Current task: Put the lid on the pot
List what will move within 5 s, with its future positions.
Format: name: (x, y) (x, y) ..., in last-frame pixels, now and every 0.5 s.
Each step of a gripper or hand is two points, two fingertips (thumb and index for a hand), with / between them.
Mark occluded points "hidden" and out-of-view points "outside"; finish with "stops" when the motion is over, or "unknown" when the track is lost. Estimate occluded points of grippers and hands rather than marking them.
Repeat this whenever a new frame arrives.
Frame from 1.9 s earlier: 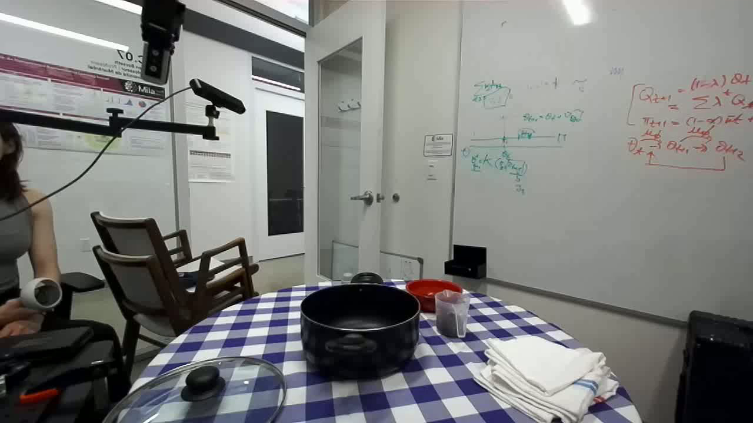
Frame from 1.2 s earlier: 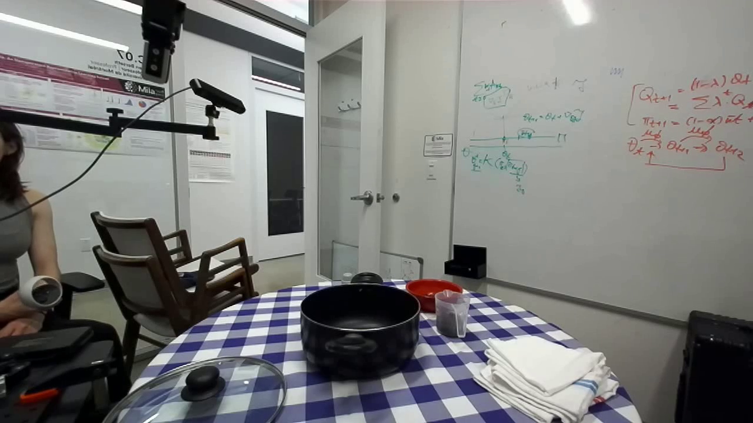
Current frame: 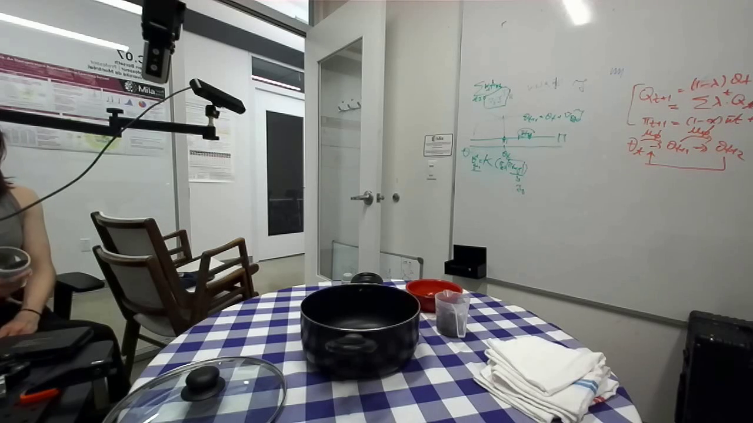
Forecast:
hand on the left: (4, 328)/(1, 336) (4, 328)/(1, 336) (34, 312)/(30, 321) (41, 310)/(36, 319) (40, 310)/(35, 320) (32, 310)/(28, 319) (22, 309)/(17, 318) (11, 308)/(7, 317) (7, 309)/(3, 319) stops
hand on the right: (9, 270)/(27, 275) outside (5, 302)/(18, 308) outside outside outside outside outside outside outside outside
gripper: (152, 81)/(158, 83) (149, 80)/(157, 82) (184, 130)/(202, 130) (211, 221)/(243, 214) (190, 265)/(237, 256) (170, 289)/(220, 276) (149, 301)/(202, 287) (142, 317)/(197, 300) (141, 333)/(196, 314) (140, 352)/(192, 334) (175, 361)/(220, 342)

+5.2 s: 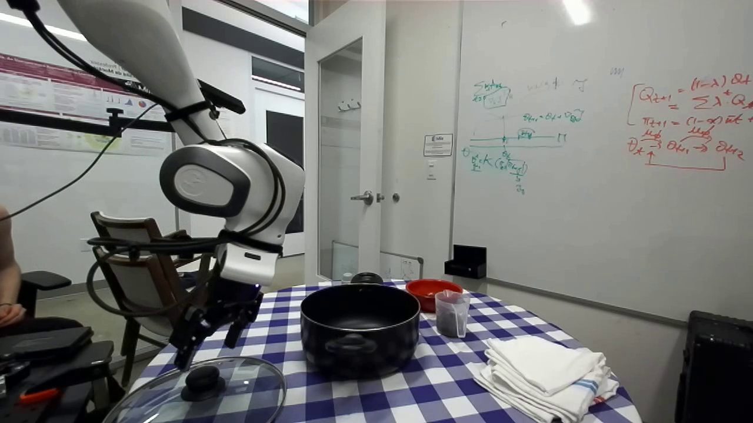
glass lid with black knob: (195, 398) (195, 398) (195, 398) (195, 398) (195, 398) (199, 397) (202, 397) (208, 390) (228, 359) (265, 299) (300, 258)
gripper: (183, 370)/(228, 349) (182, 386)/(228, 361) (176, 389)/(222, 363) (172, 392)/(217, 366) (172, 396)/(212, 372) (187, 390)/(209, 375) (187, 390)/(209, 375) (193, 386)/(215, 369) (215, 332)/(234, 319) (248, 264)/(259, 257) (292, 236)/(292, 231)

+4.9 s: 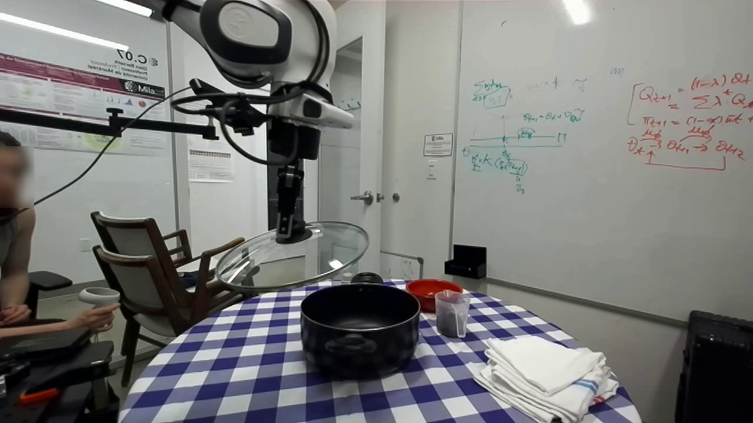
glass lid with black knob: (292, 256) (321, 264) (350, 272) (369, 280) (369, 284) (369, 285) (364, 288) (361, 294) stops
hand on the left: (7, 313)/(2, 322) (10, 313)/(5, 322) (13, 313)/(8, 322) (16, 313)/(10, 322) (17, 312)/(11, 321) stops
hand on the right: (101, 307)/(118, 307) (110, 315)/(126, 315) (119, 323)/(135, 323) (125, 328)/(141, 328) (123, 331)/(139, 331) (118, 335)/(133, 334) (117, 337)/(133, 338) (120, 340)/(135, 342) stops
gripper: (284, 238)/(285, 232) (322, 246)/(317, 242) (356, 258)/(349, 257) (366, 263)/(358, 264) (370, 267)/(362, 268) (369, 268)/(361, 269) (361, 270)/(354, 270) (356, 278)/(350, 278) stops

